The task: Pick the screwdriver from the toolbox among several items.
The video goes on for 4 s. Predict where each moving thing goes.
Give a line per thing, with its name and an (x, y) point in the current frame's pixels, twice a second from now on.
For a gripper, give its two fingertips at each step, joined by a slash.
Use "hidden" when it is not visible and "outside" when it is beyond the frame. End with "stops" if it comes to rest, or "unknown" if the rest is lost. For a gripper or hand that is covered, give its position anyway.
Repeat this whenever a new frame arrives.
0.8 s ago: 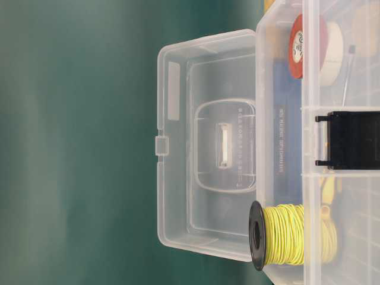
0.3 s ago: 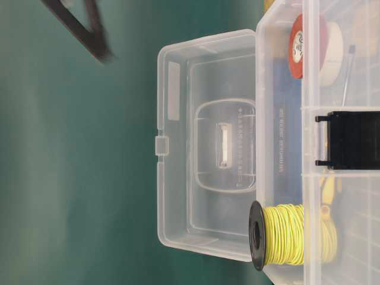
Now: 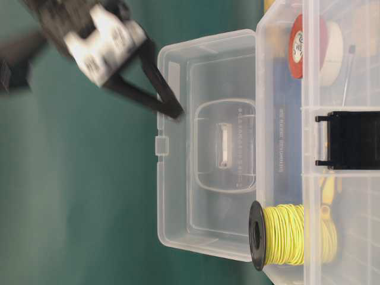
yellow and black screwdriver: (337, 134) (337, 134) (336, 132) (237, 120) (298, 149) (360, 172) hidden hidden hidden
black robot gripper: (177, 118)/(182, 113) (307, 178)/(308, 172) (331, 170)/(332, 159) (237, 158)/(240, 144) (304, 195)/(307, 182) (369, 224)/(373, 211) outside outside outside

